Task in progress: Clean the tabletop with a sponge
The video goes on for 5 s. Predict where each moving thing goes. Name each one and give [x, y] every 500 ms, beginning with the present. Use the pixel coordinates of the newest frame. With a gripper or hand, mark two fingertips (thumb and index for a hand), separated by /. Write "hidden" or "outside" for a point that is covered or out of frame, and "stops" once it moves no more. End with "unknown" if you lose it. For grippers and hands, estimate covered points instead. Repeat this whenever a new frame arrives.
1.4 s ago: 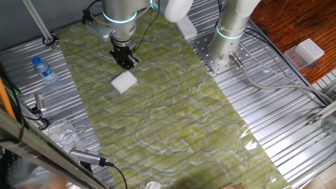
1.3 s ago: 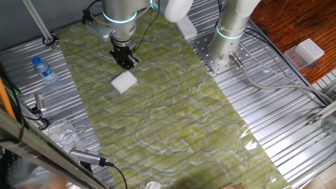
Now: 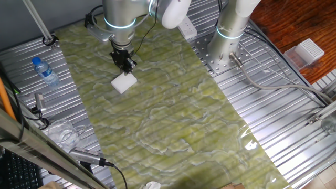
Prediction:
gripper: [125, 74]/[122, 72] [124, 74]/[121, 71] [124, 73]/[122, 71] [123, 72]/[123, 72] [124, 72]/[123, 72] [125, 76]/[117, 71] [127, 80]/[112, 71] [127, 81]/[112, 73] [126, 82]/[117, 76] [128, 82]/[116, 75] [129, 83]/[116, 76]

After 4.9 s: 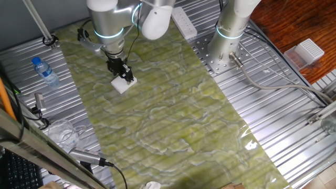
white sponge: [124, 82] [124, 82] [125, 83] [125, 83] [125, 82] [126, 83] [127, 84] [129, 86] [131, 88] [133, 90] [134, 93]
clear plastic cup with handle: [64, 134] [63, 134] [56, 135] [13, 145] hidden hidden hidden hidden hidden hidden hidden
human hand: outside [43, 170]/[49, 161] [68, 136]/[74, 131] [35, 153]/[39, 143] outside outside outside outside outside outside outside
gripper: [128, 83]/[116, 75] [130, 85]/[118, 77] [130, 85]/[120, 79] [128, 85]/[122, 80] [127, 84]/[124, 81] [126, 83]/[125, 83] [128, 84]/[127, 84] [130, 87]/[129, 87] [132, 87]/[131, 86] [133, 89]/[133, 88] [135, 93]/[134, 93]

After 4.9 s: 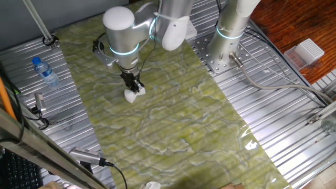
white sponge: [134, 93] [134, 92] [134, 90] [133, 86] [133, 81] [133, 78] [132, 76] [135, 76] [136, 77] stops
clear plastic cup with handle: hidden hidden hidden hidden [19, 172] [45, 148] [70, 124] [69, 128] stops
human hand: outside outside [51, 149]/[56, 142] [46, 166]/[51, 160] [42, 183]/[48, 179] [59, 159]/[65, 155] [76, 134]/[81, 130] [78, 136]/[86, 130] outside outside outside
gripper: [135, 92]/[134, 92] [136, 94]/[135, 93] [134, 92]/[134, 91] [133, 86]/[132, 85] [133, 81]/[132, 80] [133, 76]/[132, 75] [133, 75]/[132, 75] [135, 77]/[134, 76] [137, 77]/[136, 76] stops

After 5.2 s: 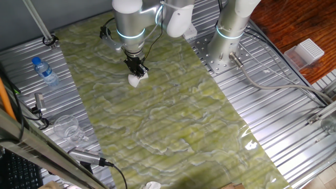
white sponge: [138, 78] [139, 79] [140, 81] [141, 84] [143, 89] [144, 91] [145, 91] [147, 92] [149, 92] [151, 92] [152, 91]
gripper: [138, 78]/[137, 77] [139, 80]/[138, 79] [141, 81]/[140, 80] [142, 84]/[141, 84] [144, 89]/[143, 88] [144, 92]/[143, 91] [145, 92]/[144, 92] [146, 94]/[145, 93] [149, 92]/[148, 92] [152, 91]/[151, 90] [152, 91]/[151, 90]

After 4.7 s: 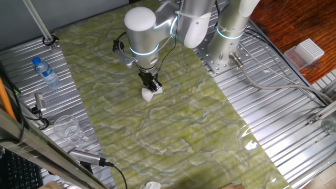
white sponge: [151, 92] [152, 91] [152, 89] [152, 89] [152, 89] [152, 89] [151, 90] [148, 90] [144, 90] [136, 89] [130, 88]
gripper: [152, 92]/[151, 91] [152, 90]/[151, 89] [153, 88]/[152, 87] [153, 89]/[152, 88] [153, 88]/[152, 87] [152, 89]/[151, 89] [151, 89]/[150, 88] [148, 89]/[147, 88] [143, 90]/[142, 89] [136, 88]/[135, 88] [131, 88]/[130, 87]

